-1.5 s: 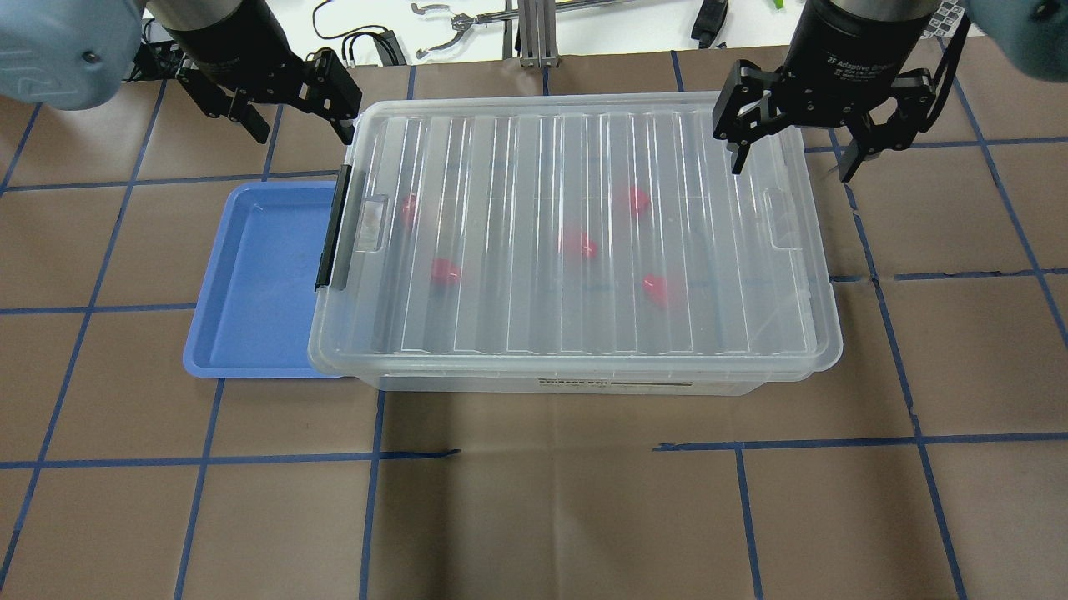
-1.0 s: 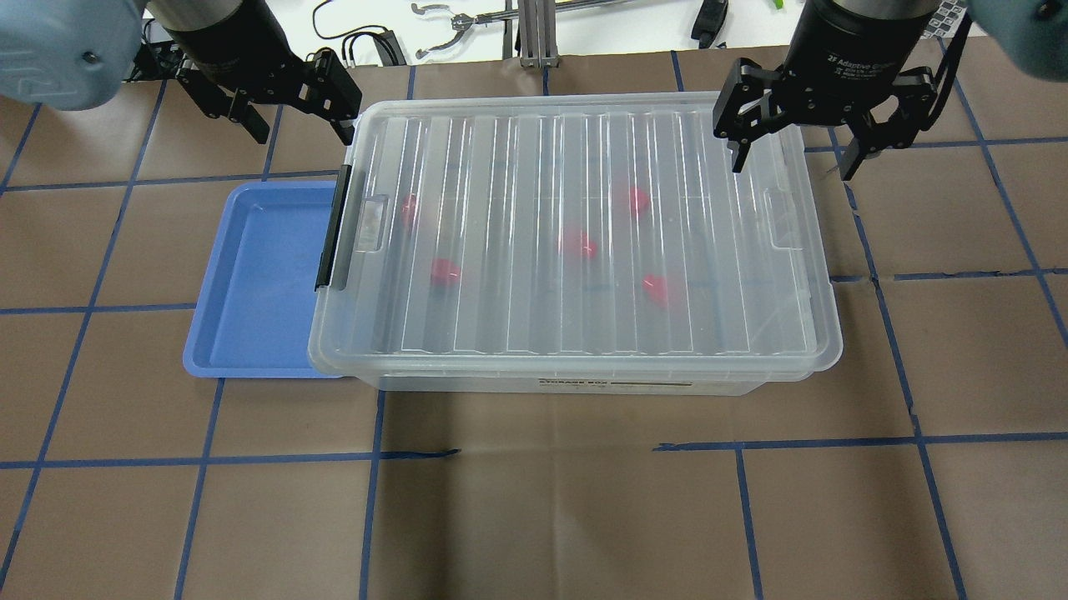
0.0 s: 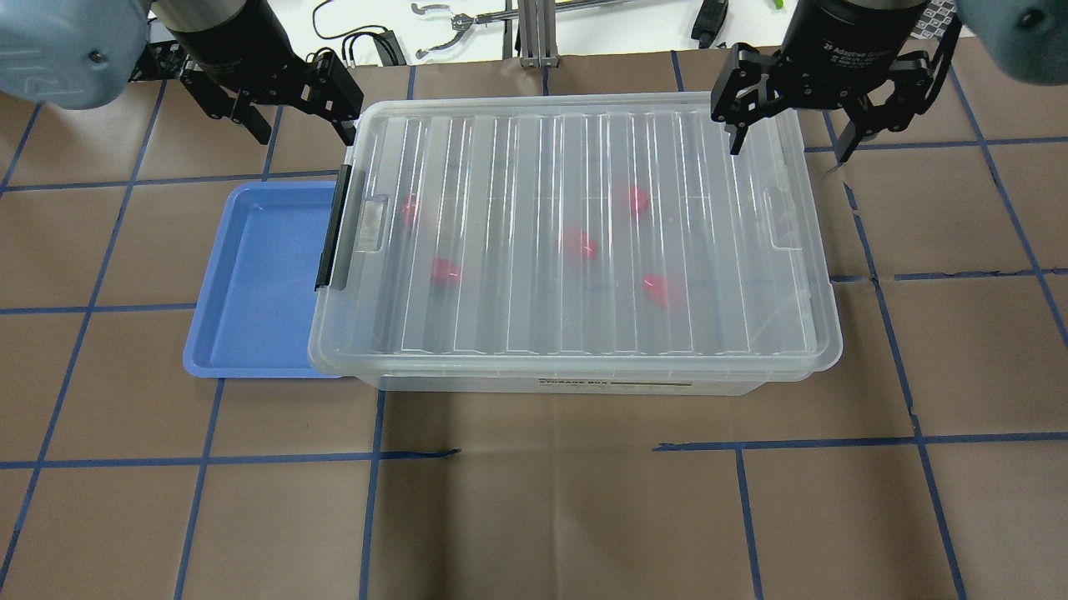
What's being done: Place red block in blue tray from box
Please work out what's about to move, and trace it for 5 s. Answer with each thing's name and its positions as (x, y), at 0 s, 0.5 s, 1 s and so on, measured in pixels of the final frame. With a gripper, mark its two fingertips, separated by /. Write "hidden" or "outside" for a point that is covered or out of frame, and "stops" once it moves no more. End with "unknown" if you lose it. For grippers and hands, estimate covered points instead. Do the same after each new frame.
clear plastic box lid: (576, 232) (576, 232) (576, 232) (576, 232) (576, 232) (584, 231) (615, 230) (642, 231) (669, 231) (696, 232) (723, 233)
robot's left gripper: (270, 138)/(348, 138) (271, 137)/(349, 137) (272, 134)/(350, 135) (272, 134)/(350, 134) (273, 133)/(350, 134) (272, 133)/(350, 133) (271, 132)/(349, 132) (272, 133)/(350, 134) (283, 142)/(353, 159) (310, 166)/(352, 209) (349, 175)/(355, 233)
robot's right gripper: (737, 150)/(835, 157) (751, 157)/(845, 164) (820, 189)/(907, 196) (811, 232)/(890, 239) (804, 250)/(881, 254) (809, 246)/(884, 242) (842, 246)/(918, 239) (878, 248)/(955, 241) (900, 250)/(978, 244) (924, 252)/(1003, 248) (949, 255)/(1030, 252)

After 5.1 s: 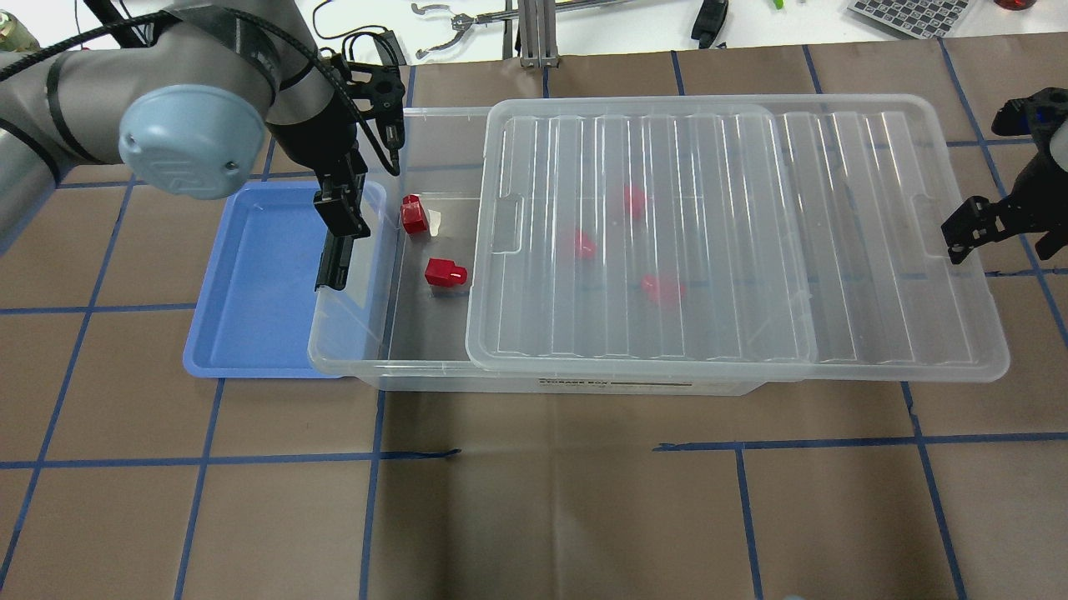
clear plastic box lid: (728, 233) (753, 236) (773, 237) (780, 233) stops
red block: (446, 272) (446, 272) (446, 272) (446, 272) (441, 266) (426, 243) (395, 212) (310, 204) (241, 225) (268, 254) (287, 267)
robot's left gripper: (359, 174)/(363, 232) (414, 192)/(409, 249) (432, 230)/(426, 284) (441, 248)/(433, 298) (441, 264)/(437, 287) (427, 246)/(423, 267) (387, 207)/(384, 231) (285, 180)/(284, 205) (227, 220)/(226, 243) (266, 249)/(265, 268) (279, 249)/(277, 279)
robot's right gripper: (956, 256)/(1037, 253) (993, 262)/outside (1007, 262)/outside (1013, 253)/outside (1019, 230)/outside (980, 194)/outside (857, 134)/(956, 145) (718, 143)/(817, 161) (709, 146)/(806, 162) (787, 128)/(883, 143) (934, 121)/(1028, 130)

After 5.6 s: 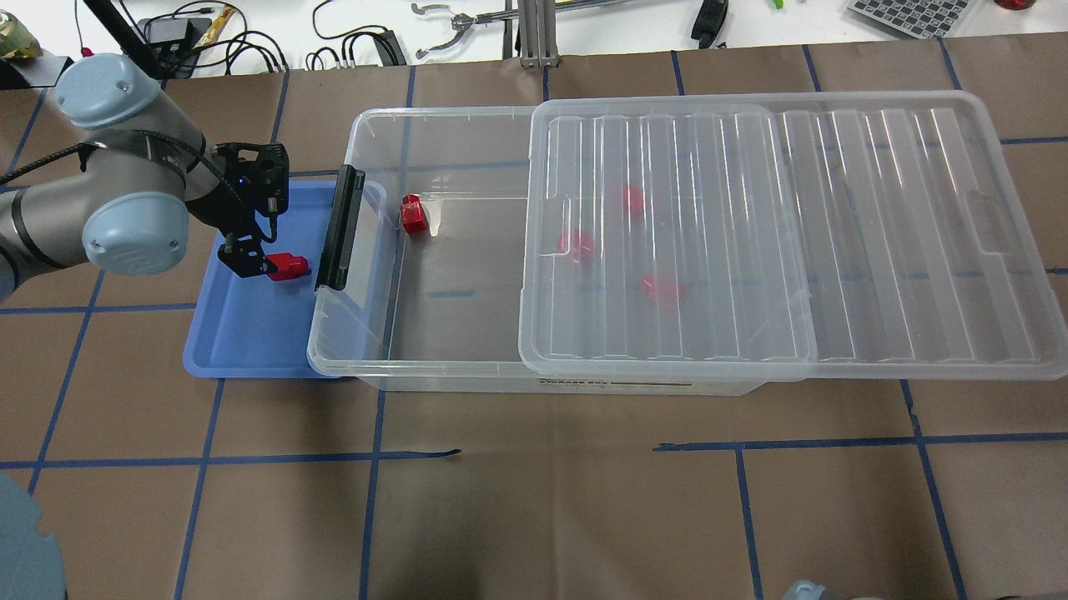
clear plastic box lid: (783, 232) (783, 232) (783, 232) (783, 232) (767, 233) (751, 234) (734, 234) (707, 231) (685, 230) (665, 231) (640, 233)
robot's left gripper: (270, 216)/(270, 269) (275, 180)/(282, 236) (287, 146)/(307, 201) (253, 141)/(304, 184) (226, 154)/(302, 174) (210, 160)/(294, 172) (202, 156)/(288, 166) (202, 155)/(290, 158) (208, 161)/(296, 159) (238, 166)/(322, 158) (242, 169)/(326, 159)
robot's right gripper: outside outside outside (1060, 249)/outside (1042, 246)/outside (1019, 262)/outside (989, 260)/(1066, 265) (963, 253)/(1040, 254) (940, 247)/(1015, 248) (918, 253)/(991, 255) (889, 254)/(962, 256)

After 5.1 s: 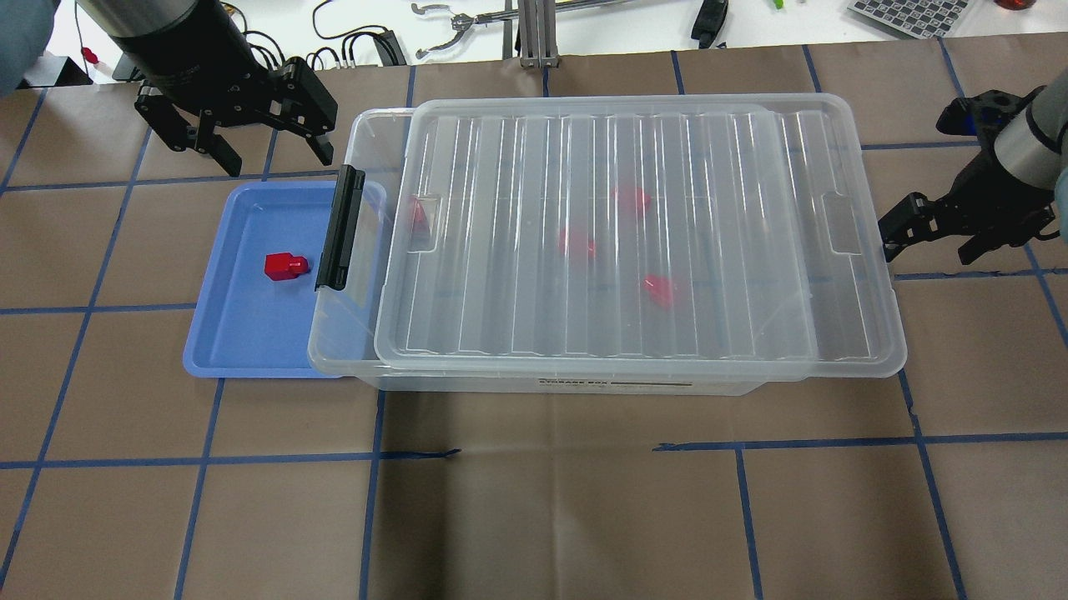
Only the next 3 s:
clear plastic box lid: (636, 233) (611, 233) (578, 233) stops
robot's right gripper: (887, 255)/(960, 258) (861, 256)/(932, 258) (830, 253)/(901, 257) (838, 222)/(912, 223) (816, 156)/(903, 158) (751, 152)/(843, 150) (736, 155)/(829, 152)

